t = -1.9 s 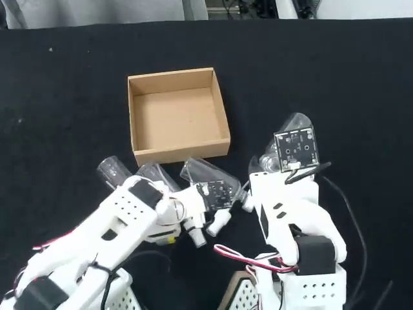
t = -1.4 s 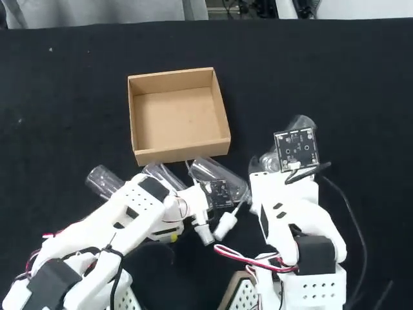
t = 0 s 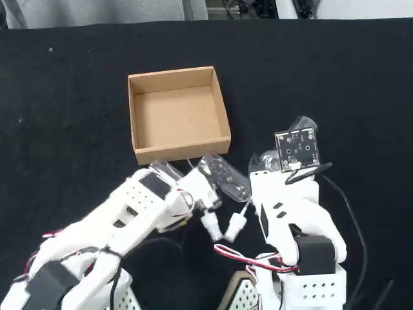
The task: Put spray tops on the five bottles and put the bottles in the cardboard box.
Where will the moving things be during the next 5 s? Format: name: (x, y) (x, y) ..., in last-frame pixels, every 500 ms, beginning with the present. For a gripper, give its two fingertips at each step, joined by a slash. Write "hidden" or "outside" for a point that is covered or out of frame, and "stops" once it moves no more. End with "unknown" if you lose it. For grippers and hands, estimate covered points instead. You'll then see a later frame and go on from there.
clear plastic bottle: (175, 185) (168, 194) stops
clear plastic bottle: (271, 163) (271, 163) (271, 163) (270, 163) (269, 161) (265, 161) (258, 163) (253, 163) (249, 162) (251, 160) (252, 156)
white spray top: hidden hidden hidden hidden (174, 141) (154, 131) (134, 125) (128, 126) (123, 127) (121, 127) (118, 128)
left gripper: (163, 227)/(158, 222) (179, 208)/(174, 203) (188, 174)/(182, 172) (193, 148)/(185, 146) (185, 132)/(173, 130) (162, 113)/(147, 113) (137, 100)/(123, 105) (126, 100)/(115, 108) (118, 100)/(109, 110) (115, 101)/(106, 112) (112, 103)/(103, 113)
right gripper: (254, 154)/(281, 151) (254, 154)/(281, 151) (254, 154)/(281, 151) (254, 153)/(281, 150) (252, 152)/(279, 148) (248, 153)/(275, 148) (241, 154)/(269, 148) (236, 154)/(264, 147) (232, 152)/(260, 146) (234, 149)/(262, 143) (235, 145)/(263, 139)

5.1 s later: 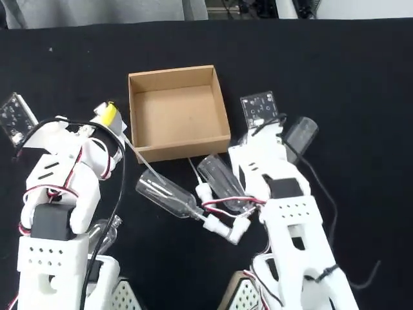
clear plastic bottle: (251, 154) (249, 142) (254, 160) (258, 175) (263, 189) (265, 195) stops
white spray top: (118, 128) (118, 128) (118, 128) (118, 128) (118, 128) (119, 130) (116, 130) (105, 126) (98, 123) stops
white spray top: (243, 222) (243, 222) (243, 222) (251, 225) (257, 228) stops
left gripper: (112, 103)/(103, 113) (112, 103)/(103, 113) (112, 103)/(103, 113) (112, 103)/(103, 113) (112, 103)/(103, 113) (113, 105)/(104, 116) (110, 104)/(101, 115) (96, 100)/(88, 112) (87, 98)/(81, 110) stops
right gripper: (235, 142)/(263, 136) (232, 131)/(259, 125) (236, 137)/(263, 134) (240, 144)/(269, 140) (246, 151)/(278, 148) (270, 152)/(304, 151) (276, 152)/(306, 151) (242, 167)/(273, 159) (215, 178)/(247, 164) (207, 183)/(237, 166) (207, 186)/(233, 170)

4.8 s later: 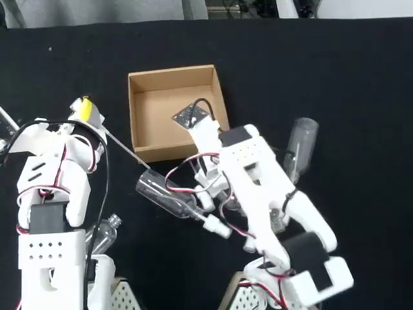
clear plastic bottle: (224, 184) (223, 185) (229, 183) (239, 182) (272, 182) (313, 185) (329, 194) (336, 201) (333, 201) stops
right gripper: (207, 187)/(235, 170) (208, 186)/(230, 171) (213, 182)/(235, 168) (223, 178)/(247, 167) (258, 175)/(283, 171) (302, 175)/(328, 179) (322, 181)/(344, 191) (332, 185)/(351, 203) (335, 185)/(346, 208) (335, 187)/(340, 212) (335, 188)/(336, 215)

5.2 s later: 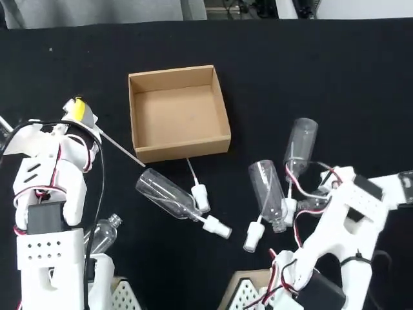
clear plastic bottle: (330, 203) (330, 203) (329, 203) (329, 203) (329, 203) (328, 204) hidden hidden hidden hidden (357, 215)
clear plastic bottle: (268, 195) (268, 195) (268, 195) (268, 195) (268, 195) (268, 195) (271, 195) (274, 196) (277, 196) stops
white spray top: (288, 202) (288, 202) (288, 202) (288, 202) (288, 202) (288, 202) (291, 203) (294, 203) (297, 204) stops
right gripper: (334, 188)/(336, 216) (333, 186)/(341, 215) (331, 184)/(347, 214) (328, 189)/(354, 209) (327, 200)/(354, 202) (327, 212)/(352, 195) (328, 216)/(350, 195) (330, 219)/(348, 197) (331, 222)/(346, 199) (334, 223)/(349, 202) (342, 222)/(362, 206)

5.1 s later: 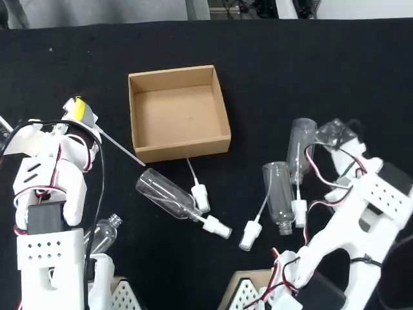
clear plastic bottle: (357, 215) (340, 203) (297, 178) (262, 165) (235, 161) (223, 164) (222, 167) (218, 169) (217, 170) stops
white spray top: (91, 123) (91, 123) (91, 123) (91, 123) (91, 123) (91, 123) (91, 116) (98, 113) (116, 111) (129, 112) (136, 114)
left gripper: (79, 98)/(74, 110) (79, 98)/(74, 110) (79, 98)/(74, 110) (79, 98)/(74, 110) (79, 98)/(74, 110) (79, 98)/(74, 110) (77, 92)/(73, 106) (79, 91)/(77, 105) (98, 89)/(96, 103) (113, 87)/(110, 102) (121, 88)/(117, 102)
right gripper: (344, 222)/(365, 207) (325, 203)/(350, 192) (279, 171)/(305, 160) (239, 161)/(268, 146) (213, 154)/(240, 138) (204, 165)/(231, 148) (201, 165)/(232, 149) (196, 166)/(231, 148) (194, 167)/(230, 149) stops

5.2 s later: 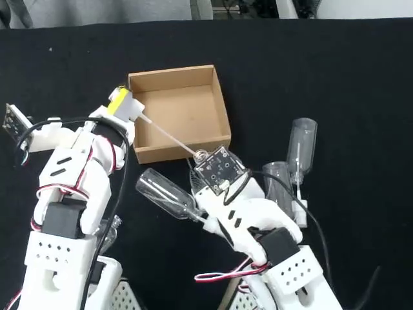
clear plastic bottle: (215, 172) (215, 172) (215, 172) (215, 172) (215, 172) (215, 172) (215, 172) (215, 174) (215, 174) (212, 165) (210, 158)
white spray top: (139, 114) (147, 115) (163, 125) (177, 136) (186, 144) (194, 153) (196, 154) (198, 157) (196, 157) (196, 147) (196, 139)
left gripper: (124, 88)/(120, 102) (134, 90)/(130, 104) (154, 101)/(148, 113) (171, 111)/(162, 122) (187, 115)/(166, 126) (202, 118)/(170, 129) (203, 115)/(170, 129) (212, 115)/(179, 131) (184, 95)/(154, 115) (172, 99)/(143, 116) (168, 105)/(139, 120)
right gripper: (191, 170)/(228, 150) (191, 170)/(228, 150) (191, 170)/(228, 150) (191, 170)/(228, 150) (191, 170)/(228, 150) (191, 170)/(228, 150) (191, 170)/(228, 150) (192, 171)/(228, 152) (192, 171)/(228, 152) (189, 161)/(220, 142) (187, 154)/(214, 134)

